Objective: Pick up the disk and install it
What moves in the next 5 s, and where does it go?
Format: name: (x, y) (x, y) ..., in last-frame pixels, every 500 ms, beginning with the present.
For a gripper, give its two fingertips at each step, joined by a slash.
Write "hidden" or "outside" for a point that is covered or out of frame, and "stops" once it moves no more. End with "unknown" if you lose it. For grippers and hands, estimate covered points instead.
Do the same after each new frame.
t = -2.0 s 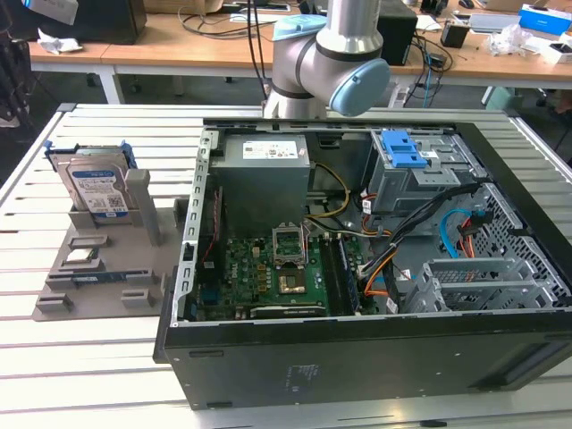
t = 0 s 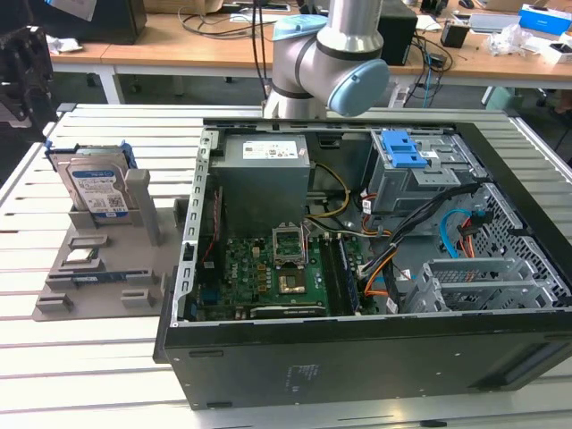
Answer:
black two-finger gripper: (34, 141)/(48, 122) (44, 140)/(57, 120) (52, 142)/(64, 123) (59, 147)/(71, 128) (63, 152)/(74, 133) (66, 156)/(77, 137) (70, 161)/(80, 142) (74, 167)/(83, 150) (78, 172)/(85, 157) (80, 176)/(86, 163) (81, 178)/(87, 166)

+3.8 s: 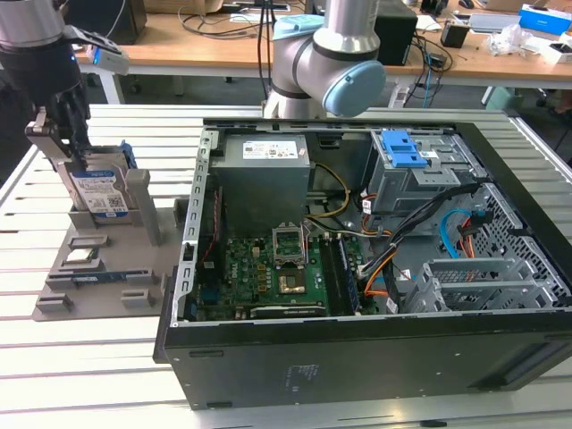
hard disk in blue caddy: (97, 183) (97, 182) (97, 181) (97, 181) (97, 181) (96, 177) (95, 174) (93, 170) (92, 167) (91, 165) (90, 162)
black two-finger gripper: (77, 171)/(85, 155) (79, 174)/(86, 160) (81, 178)/(87, 166) (81, 178)/(87, 166) (81, 177)/(87, 165) (79, 174)/(84, 162) (77, 170)/(82, 158) (75, 166)/(81, 154) (73, 163)/(79, 151) (72, 160)/(78, 148) (71, 157)/(77, 146)

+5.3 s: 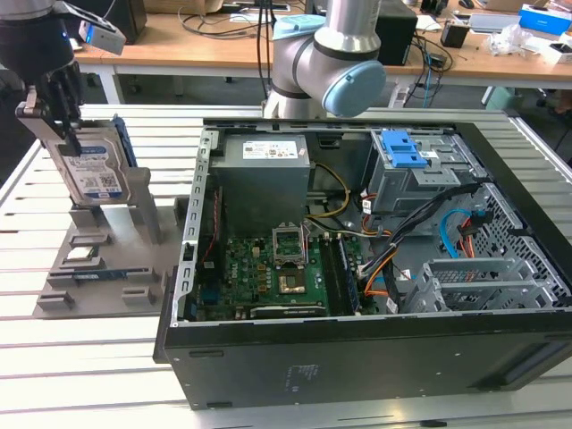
hard disk in blue caddy: (89, 161) (87, 156) (86, 151) (85, 147) (83, 142) (81, 136) (80, 130) (78, 125) (76, 119) (74, 113) (73, 106)
black two-finger gripper: (71, 156)/(76, 144) (68, 150)/(74, 138) (66, 145)/(72, 133) (63, 140)/(70, 129) (61, 134)/(67, 123) (58, 128)/(64, 116) (55, 122)/(62, 110) (53, 115)/(60, 104) (50, 109)/(57, 97) (47, 102)/(54, 91) (45, 95)/(52, 84)

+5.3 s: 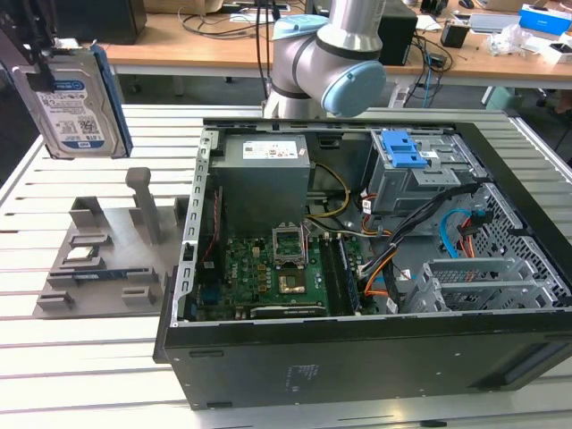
hard disk in blue caddy: (71, 103) (70, 97) (68, 90) (65, 82) (63, 73) (60, 63) (58, 55) (54, 42) (52, 39) (55, 38) (61, 38)
black two-finger gripper: (43, 91)/(50, 80) (40, 84)/(47, 73) (37, 78)/(44, 66) (33, 68)/(40, 57) (28, 58)/(36, 47) (23, 46)/(31, 36) (19, 37)/(28, 26) (13, 21)/(22, 11) (11, 17)/(20, 7) (14, 16)/(23, 6) (22, 16)/(31, 6)

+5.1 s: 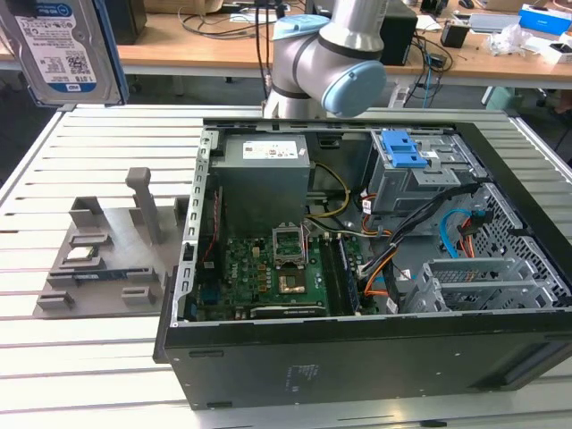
hard disk in blue caddy: (63, 38) (86, 38) (103, 39) (117, 39) (136, 40) (154, 40) (173, 41) (191, 41) (213, 42) (235, 42) (254, 43)
black two-finger gripper: (23, 16)/(32, 6) (50, 17)/(58, 7) (70, 17)/(78, 7) (87, 18)/(93, 8) (107, 19)/(113, 9) (128, 19)/(132, 10) (148, 20)/(152, 10) (168, 20)/(172, 11) (193, 21)/(196, 11) (216, 22)/(218, 12) (235, 22)/(237, 12)

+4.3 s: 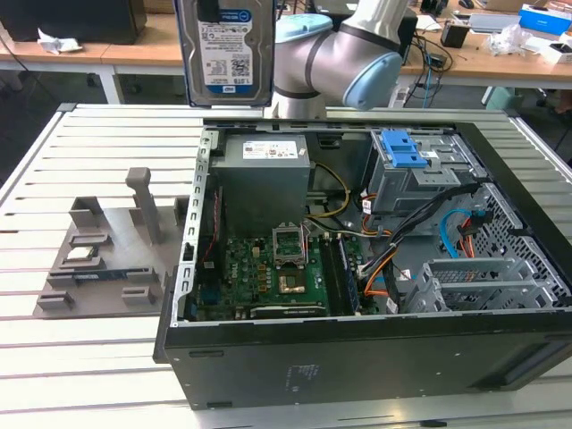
hard disk in blue caddy: (227, 42) (246, 43) (266, 43) (288, 43) (310, 44) (332, 44) (355, 45) (375, 45) (394, 46) (411, 46) (429, 47)
black two-finger gripper: (208, 21)/(211, 12) (227, 22)/(229, 12) (248, 23)/(250, 13) (273, 23)/(273, 13) (297, 24)/(297, 14) (321, 25)/(320, 15) (346, 26)/(344, 16) (368, 27)/(365, 17) (389, 28)/(385, 18) (408, 28)/(404, 18) (426, 29)/(422, 19)

